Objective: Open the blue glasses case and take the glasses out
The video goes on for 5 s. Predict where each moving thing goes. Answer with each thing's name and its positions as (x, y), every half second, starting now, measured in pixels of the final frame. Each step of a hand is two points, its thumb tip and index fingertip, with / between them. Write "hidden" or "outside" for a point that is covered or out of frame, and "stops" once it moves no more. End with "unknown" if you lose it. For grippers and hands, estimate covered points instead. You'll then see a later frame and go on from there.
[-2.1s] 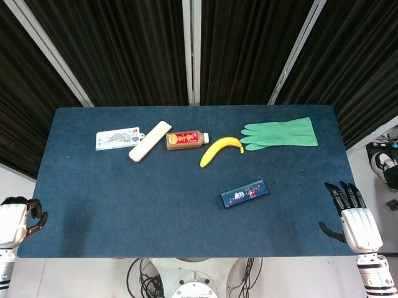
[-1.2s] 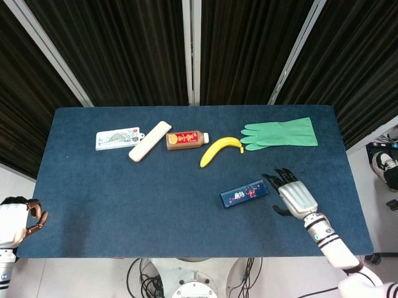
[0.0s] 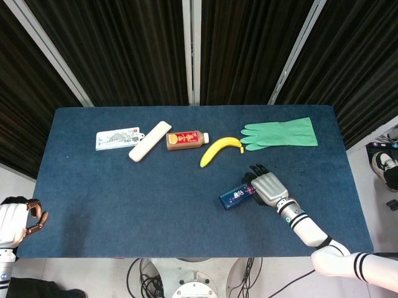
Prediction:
blue glasses case: (242, 193) (243, 198) (236, 193) (235, 193) (227, 190) (219, 190) (218, 191) (225, 193) (241, 201) stops
thin-framed glasses: hidden (244, 200) (244, 202) (243, 201) (238, 191) (227, 187) (226, 187) (230, 188) (238, 191) stops
right robot hand: (253, 194)/(243, 181) (252, 190)/(243, 180) (243, 190)/(228, 166) (250, 211)/(231, 180) (244, 180)/(232, 156) (236, 188)/(218, 161) (235, 210)/(215, 189) (244, 214)/(226, 194) (264, 199)/(249, 178) (251, 189)/(238, 168) (244, 186)/(236, 172)

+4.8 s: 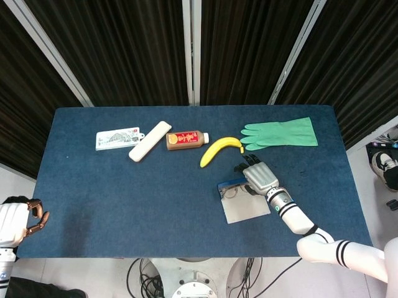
blue glasses case: (243, 199) (243, 199) (244, 199) (238, 191) (232, 184) (229, 183) stops
thin-framed glasses: (239, 189) (239, 189) (239, 189) (234, 182) (229, 178) (232, 197) (231, 201) (231, 201) (231, 200) (229, 199) (211, 205)
right robot hand: (245, 186)/(235, 170) (243, 185)/(236, 176) (241, 184)/(235, 176) (236, 177)/(230, 169) (231, 170)/(226, 163) (229, 169)/(225, 162) (229, 177)/(217, 148) (233, 201)/(226, 191) (232, 200)/(228, 194) (231, 199)/(229, 196) (209, 201)/(207, 199)

